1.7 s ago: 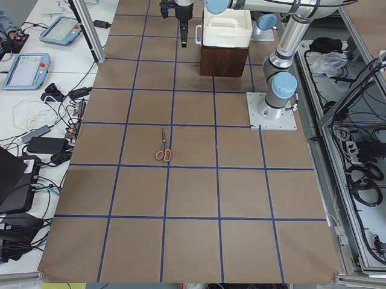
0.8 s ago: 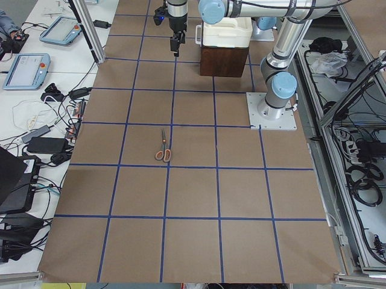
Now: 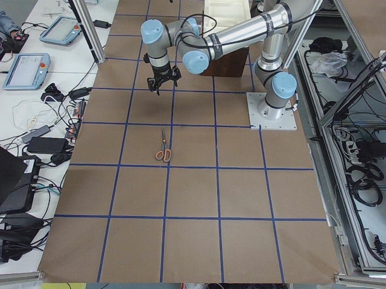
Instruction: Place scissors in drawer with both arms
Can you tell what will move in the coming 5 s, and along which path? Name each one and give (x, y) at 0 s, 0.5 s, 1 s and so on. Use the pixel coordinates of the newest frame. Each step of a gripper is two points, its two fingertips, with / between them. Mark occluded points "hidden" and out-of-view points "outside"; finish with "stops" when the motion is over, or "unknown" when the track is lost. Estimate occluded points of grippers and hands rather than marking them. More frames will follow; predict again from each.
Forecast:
robot's left gripper: (159, 94)/(176, 86) (152, 107)/(169, 101) (151, 127)/(168, 124) (154, 142)/(170, 141) (157, 147)/(173, 146) (157, 147)/(173, 146) (156, 148)/(170, 147) (158, 147)/(172, 146) (160, 147)/(170, 147) (159, 150)/(166, 150) (158, 150)/(164, 149)
robot's right gripper: (172, 3)/outside (173, 16)/(187, 12) (176, 28)/(190, 24) (180, 36)/(193, 31) (183, 37)/(196, 32) (185, 38)/(198, 33) (186, 40)/(199, 34) (187, 40)/(199, 35) (186, 42)/(199, 36) stops

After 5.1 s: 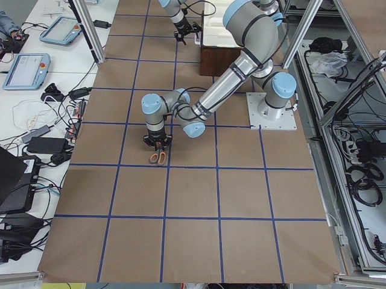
orange-handled scissors: (159, 152) (157, 132) (155, 113) (156, 95) (162, 80) (165, 71) (167, 60) (169, 56) (171, 53) (172, 50) (171, 49)
wooden drawer with white handle: (216, 39) (213, 39) (209, 39) (206, 39) (203, 39) (199, 39) (194, 39) (191, 39) (188, 39) stops
robot's left gripper: (158, 149)/(164, 149) (152, 141)/(159, 141) (149, 116)/(155, 117) (156, 92)/(162, 91) (159, 81)/(165, 80) (162, 71)/(169, 71) (164, 62)/(170, 62) (167, 56)/(174, 56) (167, 50)/(173, 50) stops
robot's right gripper: (187, 45)/(199, 39) (180, 45)/(192, 40) (176, 43)/(189, 39) (172, 41)/(185, 36) (169, 40)/(182, 35) (166, 40)/(179, 36) (163, 40)/(176, 36) (160, 40)/(174, 36) (159, 39)/(172, 36) (157, 38)/(170, 35) (155, 39)/(168, 35)

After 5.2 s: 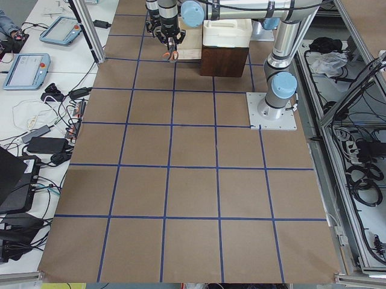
orange-handled scissors: (171, 49) (171, 50) (171, 50) (171, 51) (172, 51) (172, 51) (172, 51) (172, 51) (173, 51) (175, 44) (177, 38)
robot's left gripper: (170, 50)/(176, 50) (169, 51)/(176, 51) (169, 51)/(176, 51) (170, 52)/(176, 51) (170, 52)/(176, 52) (170, 52)/(177, 52) (171, 52)/(177, 51) (171, 51)/(177, 51) (171, 51)/(177, 51) (172, 47)/(178, 47) (179, 33)/(185, 33)
robot's right gripper: (155, 38)/(168, 34) (159, 37)/(172, 32) (160, 38)/(173, 34) (160, 40)/(173, 35) (160, 41)/(173, 37) (160, 41)/(173, 37) (157, 40)/(170, 36) (156, 40)/(169, 35) (156, 33)/(170, 29) (156, 17)/(169, 11) outside

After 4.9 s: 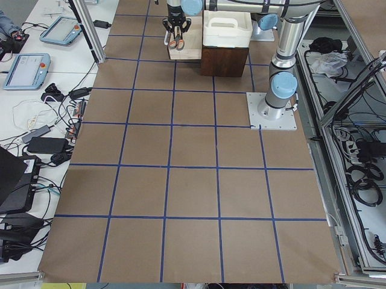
orange-handled scissors: (177, 39) (180, 38) (184, 37) (188, 36) (189, 39) (189, 41) stops
robot's left gripper: (177, 36)/(183, 36) (182, 28)/(188, 28) (184, 31)/(190, 31) (187, 36)/(192, 36) (186, 38)/(191, 38) (188, 40)/(193, 40) (188, 40)/(194, 40) (185, 38)/(196, 38) (179, 28)/(191, 29) (170, 30)/(183, 30) (168, 44)/(183, 39)
robot's right gripper: (158, 1)/outside outside outside outside outside outside outside outside stops

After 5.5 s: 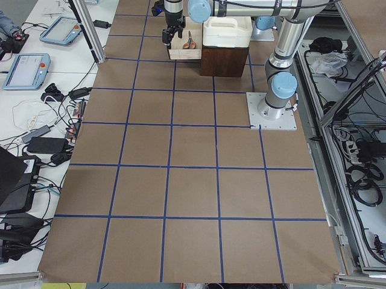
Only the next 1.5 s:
robot's left gripper: (169, 49)/(180, 40) (178, 43)/(181, 31) (184, 41)/(184, 29) (185, 42)/(186, 30)

